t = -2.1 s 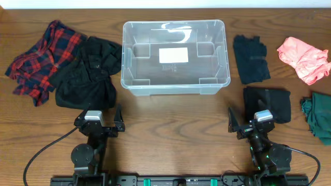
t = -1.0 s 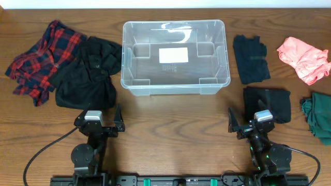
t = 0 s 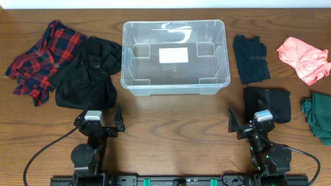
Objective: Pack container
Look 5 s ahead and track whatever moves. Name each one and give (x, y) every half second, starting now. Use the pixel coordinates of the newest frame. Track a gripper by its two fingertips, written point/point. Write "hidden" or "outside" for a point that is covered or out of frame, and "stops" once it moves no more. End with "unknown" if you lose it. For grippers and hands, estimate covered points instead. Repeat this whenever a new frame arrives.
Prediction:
robot's left gripper: (91, 103)/(118, 104) (91, 103)/(118, 104) (91, 103)/(118, 104) (91, 103)/(118, 104) (90, 103)/(118, 104) (86, 104)/(114, 103) (82, 100)/(112, 99) (75, 77)/(105, 76) (78, 74)/(105, 73) (84, 74)/(108, 76) (86, 80)/(109, 83)

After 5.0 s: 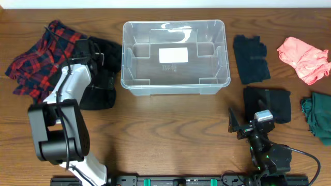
large black garment: (87, 73) (85, 69) (76, 57) (68, 44) (145, 34) (173, 52) (177, 60) (176, 61) stops
robot's left gripper: (86, 80)/(109, 83) (87, 81)/(101, 83) (90, 79)/(92, 80) (66, 58)/(70, 58) (134, 42)/(136, 45) (162, 52)/(164, 55) (166, 61)/(168, 64) (161, 45)/(171, 61) (144, 23)/(163, 40) (63, 41)/(89, 45) (65, 58)/(87, 66)

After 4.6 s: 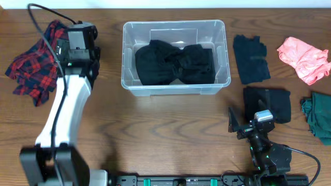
red plaid shirt: (46, 62) (46, 62) (44, 62) (41, 61) (39, 61) (64, 40) (125, 34) (161, 47) (175, 60) stops
robot's left gripper: (62, 47)/(87, 52) (63, 59)/(85, 68) (53, 62)/(74, 70) (46, 58)/(59, 62) (43, 57)/(44, 57) (53, 25)/(53, 25) (122, 19)/(123, 20) (167, 32)/(167, 33) (175, 37)/(180, 51) (194, 47)/(206, 61) (174, 33)/(182, 37)

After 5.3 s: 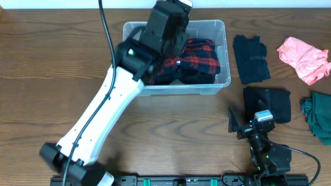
robot's left gripper: (172, 23)/(180, 27) (176, 51)/(181, 54) (174, 63)/(179, 65) (175, 61)/(180, 64) (161, 56)/(167, 58) (155, 68)/(160, 70) (156, 63)/(161, 65) (92, 46)/(122, 48) (51, 60)/(78, 52) (59, 66)/(84, 57) (59, 66)/(84, 57)
robot's right gripper: (230, 107)/(258, 101) (230, 107)/(258, 101) (230, 107)/(258, 101) (230, 107)/(258, 101) (230, 107)/(258, 101) (230, 107)/(258, 101) (230, 107)/(258, 101) (230, 107)/(258, 101) (230, 107)/(258, 101) (233, 104)/(261, 100) (242, 67)/(273, 63)

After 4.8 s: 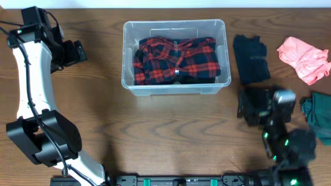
folded navy garment: (251, 59) (251, 59) (251, 59) (251, 59) (251, 59) (251, 58) (260, 51) (241, 33) (191, 31) (146, 42) (143, 49)
robot's right gripper: (241, 87)/(272, 82) (246, 51)/(274, 48) (268, 49)/(292, 54) (259, 63)/(279, 64) (257, 69)/(273, 73) (259, 68)/(262, 70) (264, 61)/(264, 62) (257, 31)/(257, 31) (184, 35)/(184, 35) (149, 47)/(149, 47) (143, 51)/(151, 51)

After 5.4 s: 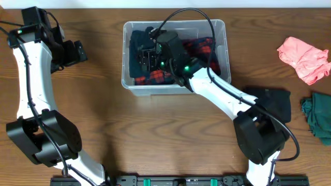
pink garment: (305, 60) (305, 60) (305, 60) (305, 60) (305, 60) (305, 60) (305, 60) (305, 60) (304, 59) (302, 56) (297, 53)
robot's right gripper: (136, 56)/(152, 53) (145, 49)/(150, 47) (149, 63)/(151, 62) (149, 57)/(161, 51) (232, 24)/(259, 29) (302, 48)/(322, 66) (310, 65)/(326, 83) (305, 66)/(321, 82) (306, 64)/(318, 76) (309, 67)/(309, 67) (314, 35)/(314, 35)

